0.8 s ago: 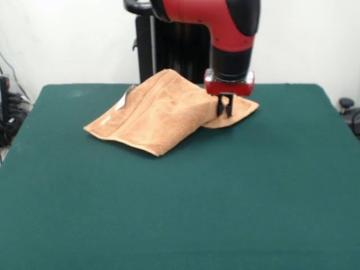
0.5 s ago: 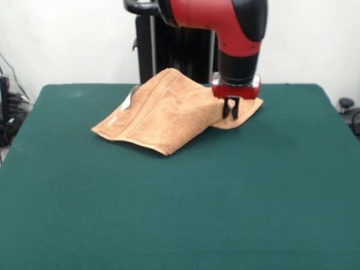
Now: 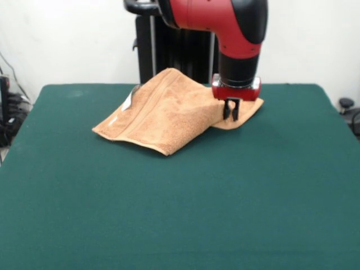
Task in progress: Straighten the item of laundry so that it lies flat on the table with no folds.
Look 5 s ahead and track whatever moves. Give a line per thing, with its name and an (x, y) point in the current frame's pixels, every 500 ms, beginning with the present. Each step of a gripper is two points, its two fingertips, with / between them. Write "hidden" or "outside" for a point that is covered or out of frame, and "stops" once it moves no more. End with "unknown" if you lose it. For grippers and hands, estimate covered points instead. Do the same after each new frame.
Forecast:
orange towel: (173, 113) (173, 113) (172, 113) (172, 113) (172, 113) (172, 113) (168, 112) (164, 111) (157, 110) (148, 109) (144, 109)
gripper: (232, 119)/(232, 119) (232, 119)/(232, 119) (230, 120)/(230, 120) (230, 120)/(230, 120) (230, 120)/(230, 120) (230, 120)/(229, 119) (235, 121)/(218, 118) (230, 121)/(214, 119) (221, 120)/(204, 118) (204, 117)/(187, 115) (199, 115)/(182, 112)

